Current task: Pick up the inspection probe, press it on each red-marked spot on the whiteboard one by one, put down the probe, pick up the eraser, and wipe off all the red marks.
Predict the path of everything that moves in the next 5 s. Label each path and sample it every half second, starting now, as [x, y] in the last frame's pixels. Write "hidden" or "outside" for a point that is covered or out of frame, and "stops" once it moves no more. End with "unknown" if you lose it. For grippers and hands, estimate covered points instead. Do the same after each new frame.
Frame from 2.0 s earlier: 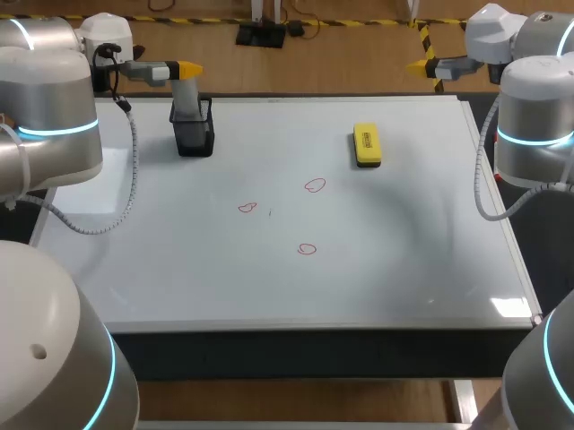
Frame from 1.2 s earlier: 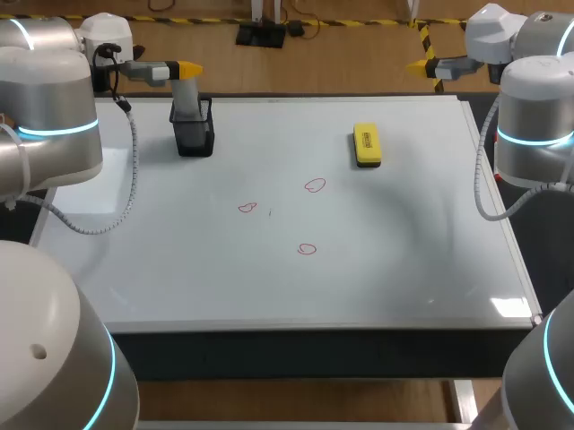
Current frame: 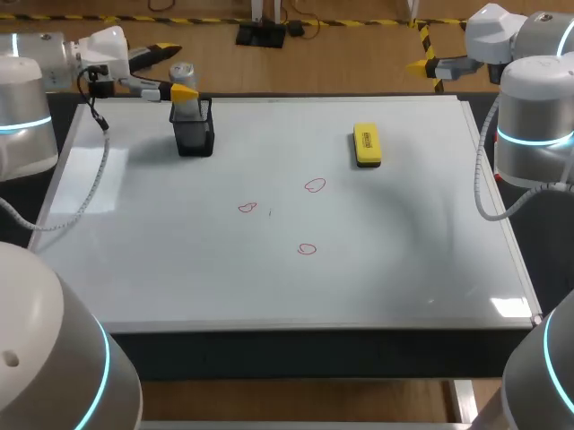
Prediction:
gray cylindrical inspection probe: [187, 106] [187, 106] [187, 106] [188, 105] [188, 98] [184, 82] [181, 66] [178, 56] [176, 74] [167, 98] [156, 115]
robot's left gripper: [188, 68] [194, 77] [202, 78] [204, 79] [199, 78] [197, 66] [192, 43] [190, 25] [190, 43] [181, 78] [167, 90]

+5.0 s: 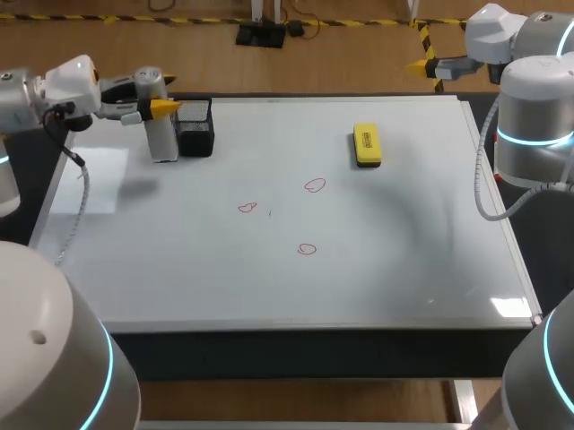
robot's right gripper: [435, 48] [434, 48] [406, 53] [390, 78] [390, 91] [389, 90] [379, 121] [376, 138] [371, 143] stops

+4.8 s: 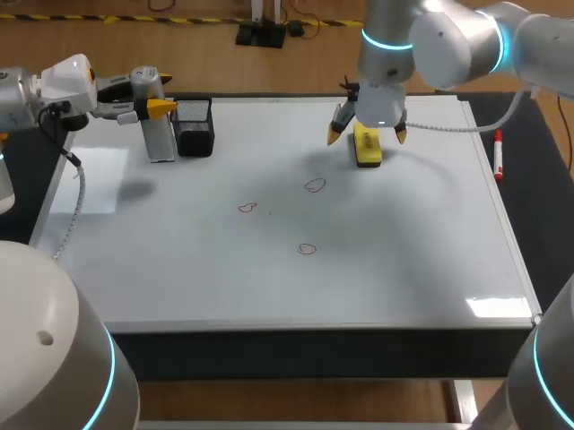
gray cylindrical inspection probe: [153, 115] [153, 115] [153, 115] [153, 115] [153, 115] [153, 115] [153, 115] [158, 117] [173, 126] [202, 144] [226, 152]
yellow whiteboard eraser: [367, 145] [368, 145] [377, 134] [407, 134] [442, 148] [458, 156] [461, 159] stops
robot's left gripper: [165, 89] [165, 89] [165, 89] [165, 89] [165, 89] [165, 89] [165, 89] [165, 89] [183, 97] [214, 120] [240, 131]
robot's right gripper: [367, 144] [373, 146] [375, 137] [403, 134] [444, 149] [460, 160] stops

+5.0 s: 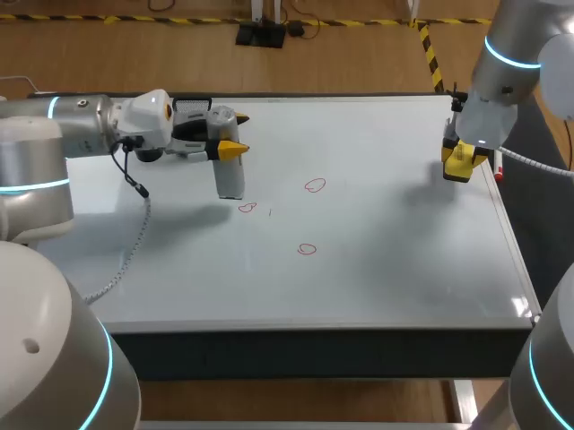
gray cylindrical inspection probe: [226, 152] [232, 158] [238, 163] [240, 167] [239, 168] [238, 161] [212, 155] [171, 152] [130, 150] [122, 154] [117, 156]
yellow whiteboard eraser: [462, 159] [462, 159] [462, 159] [462, 159] [462, 159] [462, 159] [462, 159] [462, 159] [462, 159] [459, 159] [441, 161]
robot's left gripper: [240, 131] [248, 139] [253, 144] [254, 147] [253, 147] [254, 145] [229, 125] [183, 119] [140, 125] [125, 128] [126, 129]
robot's right gripper: [460, 160] [460, 160] [460, 160] [460, 160] [460, 160] [460, 160] [460, 160] [460, 160] [460, 160] [460, 160] [442, 162]

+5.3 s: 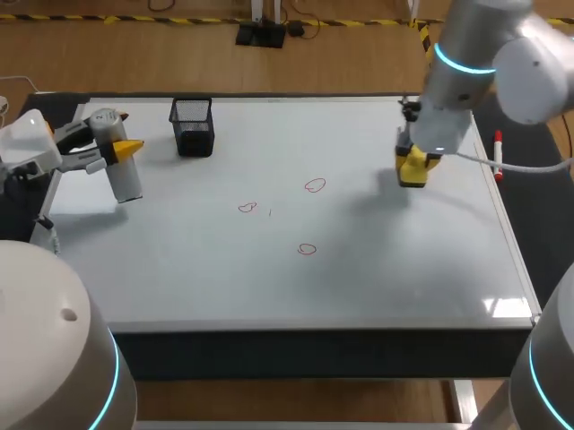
yellow whiteboard eraser: [415, 164] [354, 181] [295, 193] [267, 200] [240, 206] [228, 209] [241, 207] [253, 206] [264, 203] [283, 188] [326, 164]
robot's right gripper: [413, 166] [353, 183] [294, 195] [252, 201] [226, 208] [227, 212] [234, 211] [253, 208] [267, 208] [277, 187] [325, 162]

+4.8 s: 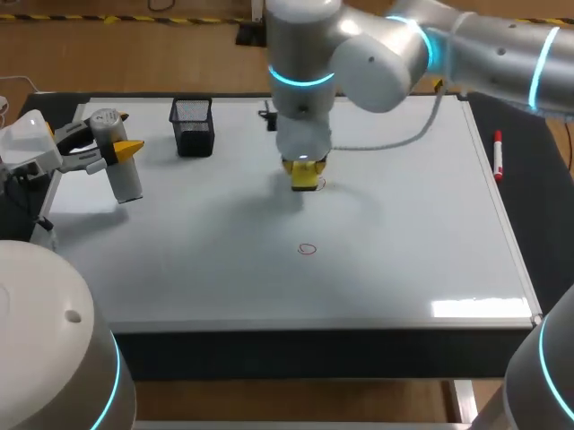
gray cylindrical inspection probe: [117, 156] [117, 156] [117, 156] [117, 156] [124, 155] [152, 158] [206, 159] [256, 150] [294, 142] [317, 137] [320, 141]
yellow whiteboard eraser: [304, 168] [358, 158] [401, 161] [444, 163] [452, 164] stops
robot's left gripper: [126, 129] [126, 129] [126, 129] [126, 129] [126, 129] [158, 133] [219, 136] [271, 127] [310, 117] [332, 113] [335, 118]
robot's right gripper: [303, 170] [357, 159] [409, 162] [450, 165] stops

